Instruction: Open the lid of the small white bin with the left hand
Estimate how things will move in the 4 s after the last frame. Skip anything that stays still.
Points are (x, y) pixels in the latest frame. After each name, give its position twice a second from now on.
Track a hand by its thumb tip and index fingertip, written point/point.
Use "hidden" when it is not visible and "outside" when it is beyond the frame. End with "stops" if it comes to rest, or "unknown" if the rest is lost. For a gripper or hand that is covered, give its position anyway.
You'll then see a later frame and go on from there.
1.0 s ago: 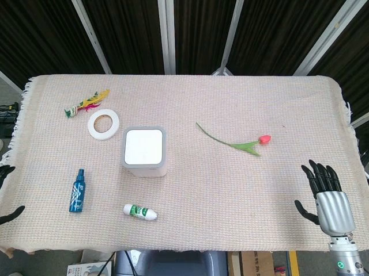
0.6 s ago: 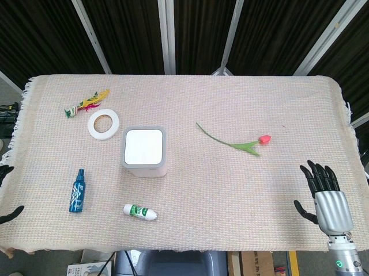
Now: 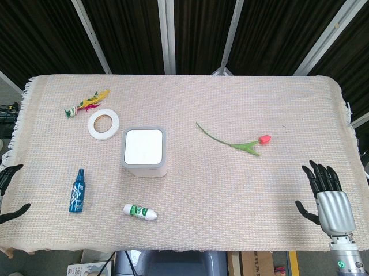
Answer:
left robot hand: (29, 205)/(22, 166) (56, 178)/(63, 148) (91, 171)/(106, 152) (110, 174)/(126, 157) (123, 174)/(139, 159) (131, 172)/(146, 156) (132, 173)/(146, 156) (116, 174)/(129, 147) (78, 187)/(85, 149)

